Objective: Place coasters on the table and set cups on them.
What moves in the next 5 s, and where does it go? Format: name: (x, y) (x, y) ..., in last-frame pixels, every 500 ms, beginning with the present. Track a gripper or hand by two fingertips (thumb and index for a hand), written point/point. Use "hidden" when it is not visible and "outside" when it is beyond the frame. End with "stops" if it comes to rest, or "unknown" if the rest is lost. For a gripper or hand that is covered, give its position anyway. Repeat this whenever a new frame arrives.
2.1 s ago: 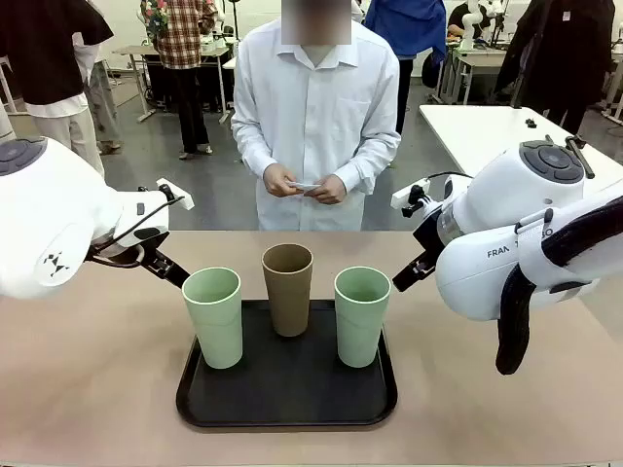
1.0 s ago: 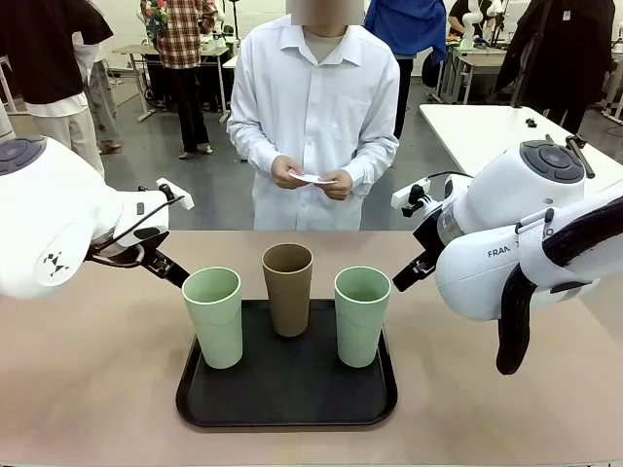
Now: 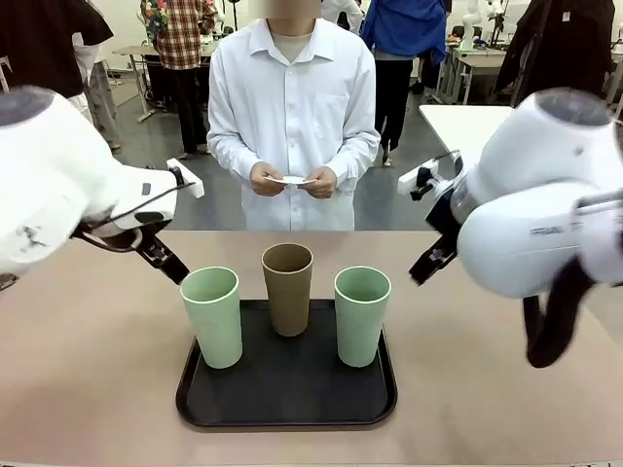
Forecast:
white scalloped coaster: (291, 181) (290, 185) (291, 184) (293, 184) (293, 184) (293, 185) (292, 184) (299, 186) (338, 195) (429, 243) (481, 273)
hand on the left: (282, 178)/(284, 186) (279, 181)/(281, 190) (280, 182)/(282, 190) (280, 182)/(282, 190) (281, 183)/(283, 191) (280, 184)/(282, 191) (278, 183)/(281, 191) (277, 184)/(282, 192) (270, 181)/(285, 192) (272, 184)/(286, 193) (274, 185)/(287, 194)
hand on the right: (305, 179)/(298, 186) (306, 181)/(303, 190) (307, 182)/(303, 190) (308, 182)/(304, 190) (310, 182)/(303, 190) (308, 183)/(303, 191) (308, 182)/(302, 190) (314, 183)/(307, 191) (351, 190)/(338, 198) (432, 234)/(417, 236) (444, 246)/(440, 251)
robot's left gripper: (185, 281)/(154, 255) (127, 291)/(89, 256) (133, 298)/(96, 264) (133, 257)/(99, 244) (80, 184)/(85, 218) (28, 247)/(31, 291) outside stops
robot's right gripper: (445, 256)/(412, 281) (522, 254)/(481, 289) (526, 265)/(484, 298) (525, 273)/(489, 275) (528, 260)/(527, 215) (563, 306)/(566, 258) (609, 331)/(615, 284) stops

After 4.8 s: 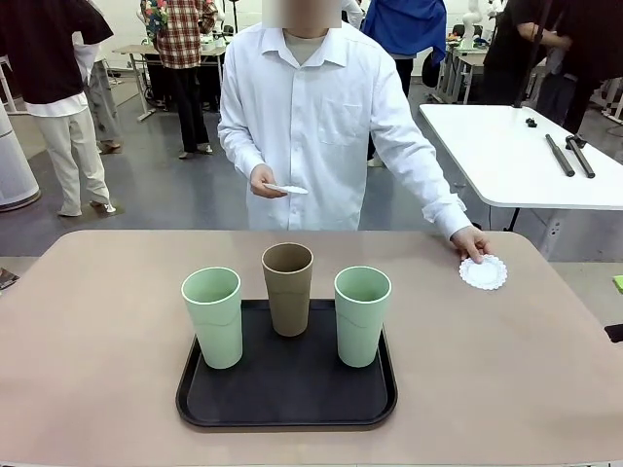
stack of white coasters: (287, 189) (285, 191) (279, 194) (274, 193) (281, 193) (289, 193) stops
hand on the left: (274, 185)/(287, 194) (272, 187)/(284, 195) (264, 191)/(274, 198) (262, 190)/(270, 197) (274, 190)/(274, 197) (281, 191)/(283, 197) stops
hand on the right: (480, 261)/(464, 259) (383, 223)/(389, 234) (276, 189)/(277, 199) (272, 187)/(273, 197) (290, 191)/(279, 198) (299, 190)/(290, 197) stops
robot's right gripper: (609, 334)/(615, 287) (609, 335)/(615, 287) (609, 335)/(615, 287) (607, 310)/(607, 278) (543, 248)/(539, 254) (474, 251)/(467, 272) (472, 250)/(466, 271) (469, 233)/(465, 251) (455, 273)/(483, 309) (443, 290)/(473, 327) (439, 286)/(462, 320)

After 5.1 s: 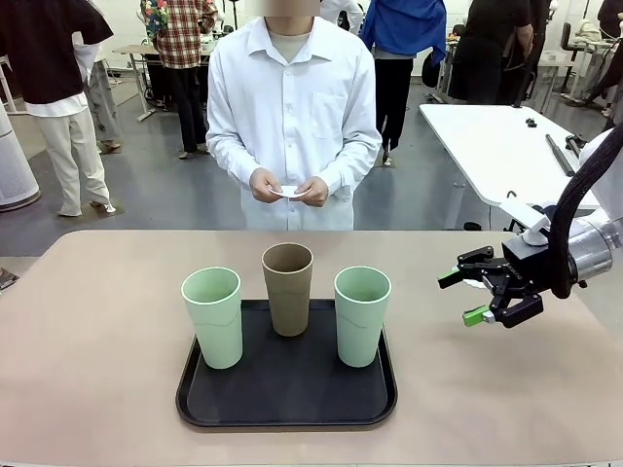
robot's right gripper: (440, 286)/(462, 320) (435, 281)/(456, 314) (404, 289)/(422, 319) (393, 292)/(412, 322) (371, 298)/(391, 328) (363, 303)/(383, 332) (356, 304)/(376, 334) (347, 308)/(368, 338) (340, 313)/(362, 341) (333, 321)/(352, 344) (336, 328)/(343, 336)

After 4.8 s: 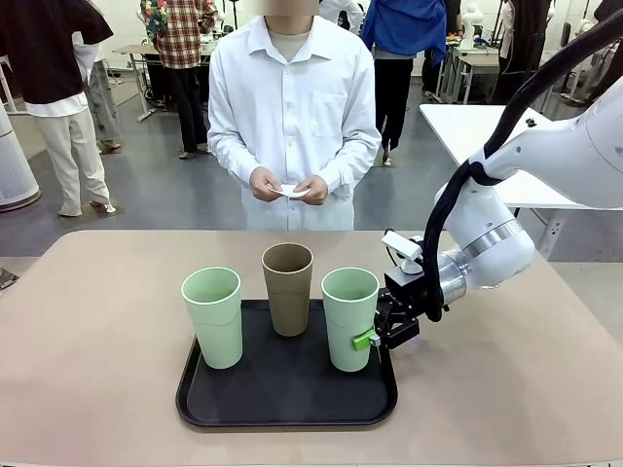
light green plastic cup: (349, 317) (369, 287) (409, 206) (418, 187) (466, 173) (503, 159) (519, 152) (516, 154) (514, 171) (506, 208) (498, 225)
robot's right gripper: (335, 332)/(338, 335) (344, 297)/(364, 323) (389, 200)/(408, 227) (393, 192)/(410, 219) (434, 177)/(443, 197) (504, 161)/(502, 176) (504, 156)/(503, 166) (502, 158)/(501, 168) (502, 166)/(501, 176) (492, 214)/(495, 225) (484, 227)/(491, 240)

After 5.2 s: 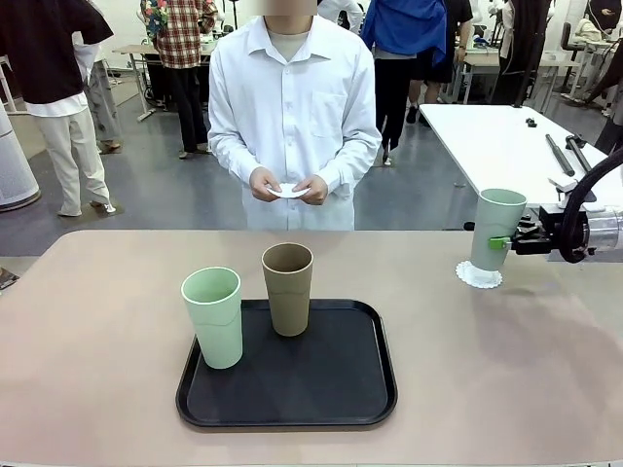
light green plastic cup: (495, 229) (489, 234) (489, 240) stops
robot's right gripper: (481, 230)/(488, 243) (474, 235)/(481, 248) (474, 240)/(481, 253) (475, 241)/(482, 255) (476, 245)/(486, 261) (476, 248)/(487, 264) (478, 251)/(489, 267) (484, 255)/(495, 271) (509, 245)/(515, 261) (539, 219)/(528, 230) (537, 220)/(511, 227)

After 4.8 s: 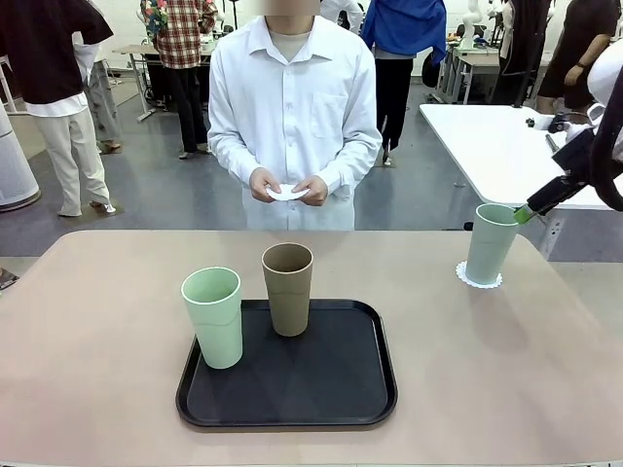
robot's right gripper: (537, 214)/(517, 221) (539, 224)/(508, 233) (540, 222)/(507, 231) (540, 222)/(506, 232) (540, 222)/(507, 232) (546, 225)/(512, 232) (597, 231)/(572, 207) outside outside (617, 269)/outside (615, 268)/outside

